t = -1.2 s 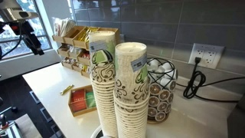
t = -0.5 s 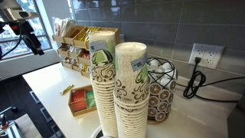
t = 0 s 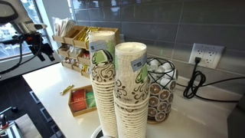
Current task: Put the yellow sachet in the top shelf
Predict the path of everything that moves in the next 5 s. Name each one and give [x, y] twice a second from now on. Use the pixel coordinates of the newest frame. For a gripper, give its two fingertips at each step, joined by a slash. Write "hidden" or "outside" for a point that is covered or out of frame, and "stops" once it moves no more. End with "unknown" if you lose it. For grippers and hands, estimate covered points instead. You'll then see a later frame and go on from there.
yellow sachet: [67, 90] [67, 90] [67, 90] [67, 90] [67, 90] [67, 89] [68, 87] [66, 83] [67, 74] [68, 66] [69, 53]
gripper: [53, 61]/[44, 61] [62, 71]/[51, 71] [63, 70]/[51, 71] [69, 76]/[58, 76] [72, 83]/[61, 83] [72, 87]/[65, 86] [70, 85]/[69, 85] [69, 81]/[69, 81] [68, 69]/[68, 69] [69, 64]/[69, 64] [72, 50]/[72, 50]

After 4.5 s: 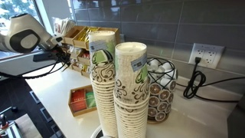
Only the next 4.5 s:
yellow sachet: [68, 66] [69, 54] [70, 42] [72, 32] [76, 31] [80, 31] [83, 33] [83, 34] stops
gripper: [69, 65]/[69, 65] [72, 51]/[72, 51] [72, 39]/[72, 39] [73, 28]/[73, 28] [77, 24]/[77, 24] [81, 27]/[81, 27] [85, 28]/[82, 28] [83, 26]/[76, 29] [73, 25]/[63, 28] [66, 25]/[56, 28]

